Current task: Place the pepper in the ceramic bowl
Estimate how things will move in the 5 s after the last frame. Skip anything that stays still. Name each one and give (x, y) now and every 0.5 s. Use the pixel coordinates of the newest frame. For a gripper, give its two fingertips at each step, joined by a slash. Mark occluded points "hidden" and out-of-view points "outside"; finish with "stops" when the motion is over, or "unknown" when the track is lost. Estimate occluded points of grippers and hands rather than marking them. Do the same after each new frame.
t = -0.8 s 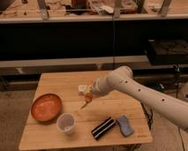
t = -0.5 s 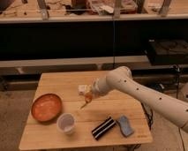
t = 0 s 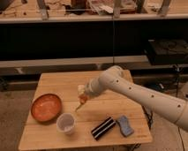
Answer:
orange pepper with long stem: (83, 101) (78, 102) (73, 102) (70, 102) (67, 103) (64, 103) (62, 103) (60, 102) (59, 102) (57, 101) (56, 101)
robot's right gripper: (82, 97)/(81, 97) (78, 98)/(77, 97) (74, 98)/(72, 98) (69, 99)/(68, 99) (66, 99)/(64, 99) (63, 99)/(62, 99) (61, 99)/(60, 99) (59, 99)/(57, 99) (57, 99)/(56, 99) (56, 99)/(54, 99) (54, 99)/(52, 99)

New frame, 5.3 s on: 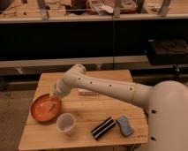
orange pepper with long stem: (55, 100) (53, 100) (52, 100) (52, 100) (51, 100) stops
robot's right gripper: (53, 98)/(51, 98) (51, 98)/(50, 98) (50, 98)/(49, 98) (50, 98)/(48, 98) (49, 97)/(48, 97) (49, 97)/(48, 97) (49, 97)/(47, 97) (51, 97)/(45, 96) (51, 97)/(45, 96) (51, 96)/(45, 96) (53, 96)/(42, 95)

